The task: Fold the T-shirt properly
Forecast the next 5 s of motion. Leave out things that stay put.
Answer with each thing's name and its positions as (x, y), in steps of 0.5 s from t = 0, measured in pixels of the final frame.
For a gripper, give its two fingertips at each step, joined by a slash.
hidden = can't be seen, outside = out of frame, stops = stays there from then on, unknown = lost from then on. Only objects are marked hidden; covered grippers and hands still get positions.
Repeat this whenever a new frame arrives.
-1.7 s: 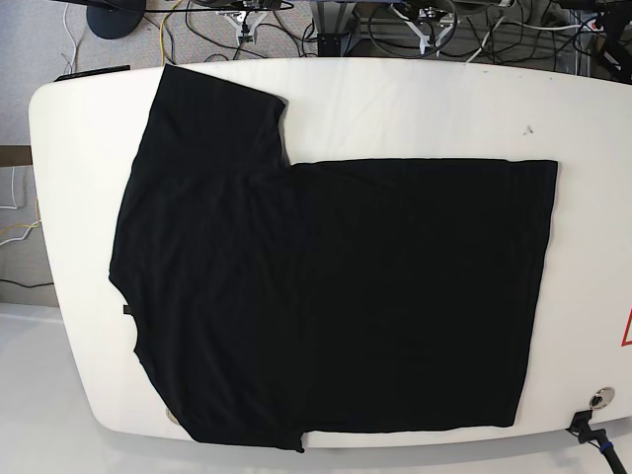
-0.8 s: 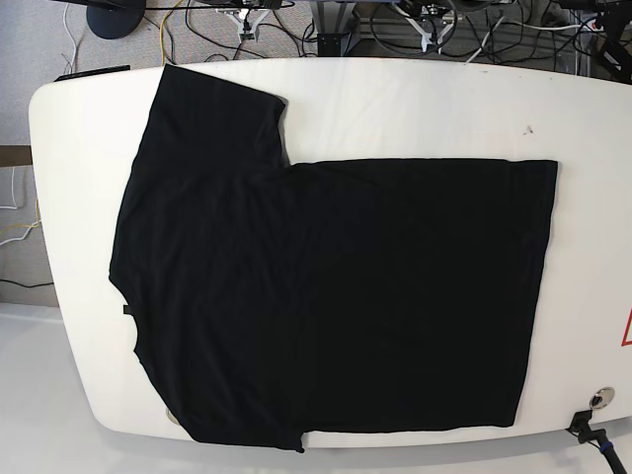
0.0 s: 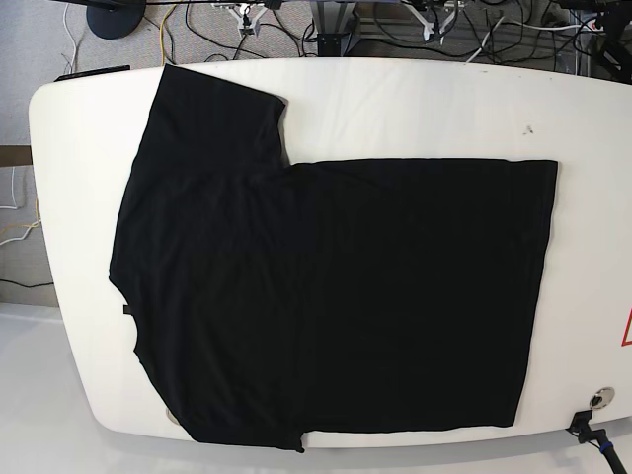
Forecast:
robot's left gripper: (423, 10)/(423, 10) outside outside outside outside (474, 23)/(473, 23) (480, 94)/(466, 85) (494, 136)/(473, 117) (515, 170)/(493, 153) (537, 190)/(514, 176) (543, 201)/(516, 184)
robot's right gripper: outside outside outside outside outside (172, 7)/(172, 7) (128, 100)/(128, 100) (92, 149)/(92, 149) (103, 134)/(79, 136) (108, 136)/(84, 137) (110, 139)/(86, 138)

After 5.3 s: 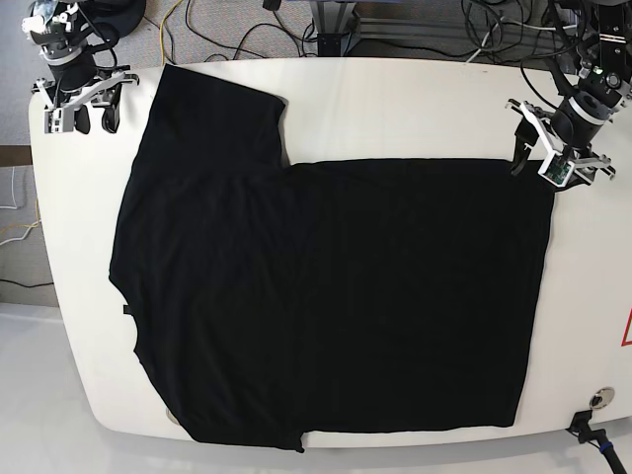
robot's left gripper: (542, 197)/(514, 179) (534, 198)/(506, 180) (525, 190)/(498, 173) (592, 210)/(566, 203) (607, 234)/(581, 230) (602, 228)/(577, 225) (585, 223)/(560, 220) (581, 219)/(556, 215) (580, 218)/(555, 215) (577, 211)/(552, 208) (568, 183)/(544, 180)
robot's right gripper: (111, 138)/(88, 138) (111, 139)/(88, 139) (121, 128)/(96, 130) (129, 133)/(104, 136) (129, 133)/(104, 137) (139, 119)/(115, 121) (143, 122)/(119, 124) (146, 125)/(122, 127) (144, 131)/(120, 133) (147, 133)/(123, 134) (158, 125)/(135, 125)

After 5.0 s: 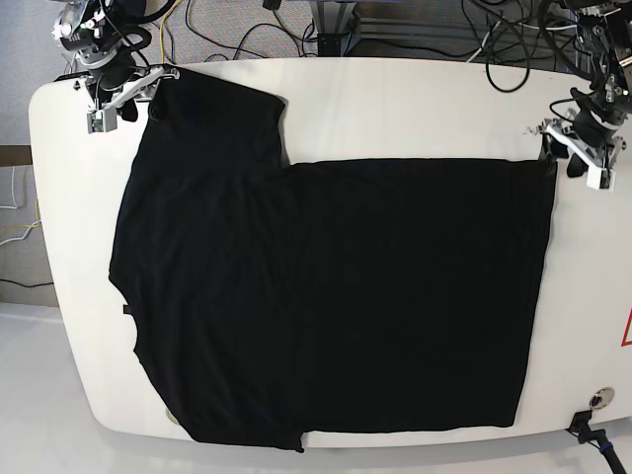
black T-shirt: (316, 277) (316, 277) (316, 277) (316, 277) (318, 279) (318, 279) (318, 279) (318, 279) (322, 271) (330, 249) (334, 244)
robot's left gripper: (568, 183)/(544, 180) (574, 196)/(549, 191) (578, 196)/(544, 189) (578, 197)/(545, 189) (578, 197)/(545, 190) (578, 196)/(545, 189) (569, 185)/(540, 182) (546, 185)/(517, 181) (530, 180)/(529, 180) (528, 144)/(528, 144) (553, 130)/(552, 129)
robot's right gripper: (158, 125)/(135, 125) (160, 126)/(129, 123) (161, 118)/(135, 106) (183, 120)/(158, 108) (207, 113)/(183, 104) (198, 107)/(197, 107) (198, 107)/(196, 107) (198, 107)/(197, 107) (198, 108)/(197, 107) (195, 93)/(194, 92) (198, 74)/(196, 73)

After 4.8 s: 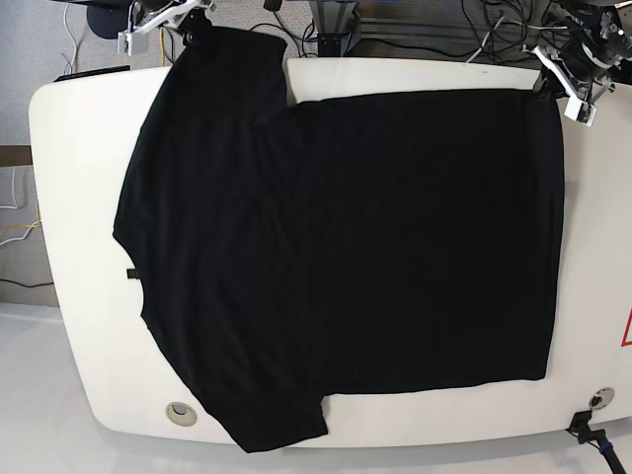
black T-shirt: (336, 236) (332, 256) (334, 276) (334, 281) (334, 285) (334, 285) (334, 285) (334, 285) (335, 280) (341, 253) (344, 230)
robot's left gripper: (536, 105)/(536, 105) (552, 192)/(551, 191) (539, 235)/(539, 235) (537, 242)/(536, 242) (562, 247)/(537, 245) (584, 263)/(546, 246) (570, 217)/(530, 202) (570, 213)/(533, 202) (554, 211)/(520, 203) (541, 165)/(540, 164) (552, 115)/(550, 114)
robot's right gripper: (201, 52)/(199, 52) (184, 149)/(182, 149) (176, 233)/(174, 233) (176, 263)/(175, 262) (174, 287)/(160, 283) (129, 215)/(84, 217) (145, 184)/(104, 183) (137, 187)/(134, 187) (138, 187)/(135, 187) (153, 146)/(151, 146) (145, 94)/(142, 94)

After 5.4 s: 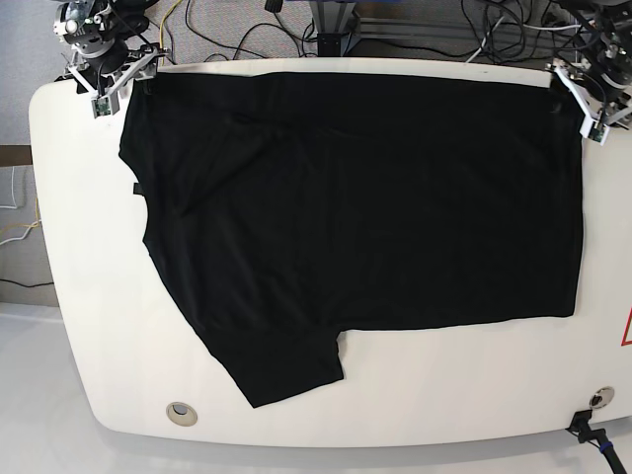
black T-shirt: (347, 212) (347, 212) (347, 212) (347, 212) (347, 212) (345, 212) (344, 212) (343, 212) (345, 212) (349, 212) (342, 193)
robot's left gripper: (587, 134)/(551, 119) (604, 244)/(566, 230) (596, 303)/(564, 299) (580, 293)/(551, 295) (580, 290)/(550, 291) (580, 285)/(550, 286) (590, 294)/(558, 297) (561, 283)/(531, 285) (544, 283)/(543, 283) (571, 309)/(570, 309) (580, 270)/(579, 269)
robot's right gripper: (150, 97)/(120, 101) (138, 184)/(103, 188) (180, 286)/(148, 291) (180, 309)/(152, 305) (218, 310)/(189, 307) (202, 309)/(200, 309) (200, 304)/(198, 304) (201, 303)/(199, 303) (196, 299)/(194, 299) (174, 323)/(171, 323) (153, 267)/(150, 268)

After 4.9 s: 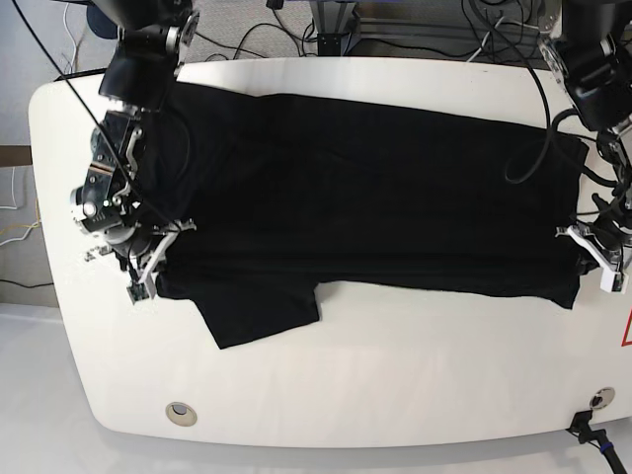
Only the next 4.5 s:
black T-shirt: (345, 200) (331, 164) (325, 149) (324, 147) (324, 147) (325, 144) (326, 139) (327, 132) (326, 124) (326, 127)
robot's left gripper: (578, 279)/(577, 279) (567, 215)/(566, 215) (572, 195)/(540, 181) (580, 254)/(529, 234) (569, 240)/(518, 220) (566, 242)/(515, 221) (563, 241)/(512, 220) (549, 242)/(499, 218) (549, 242)/(499, 218) (535, 207)/(486, 176)
robot's right gripper: (158, 281)/(155, 281) (152, 199)/(149, 200) (169, 154)/(145, 160) (174, 234)/(136, 243) (193, 261)/(162, 259) (232, 251)/(206, 251) (233, 233)/(231, 234) (266, 136)/(264, 137) (272, 56)/(257, 88) (245, 133)/(235, 143)

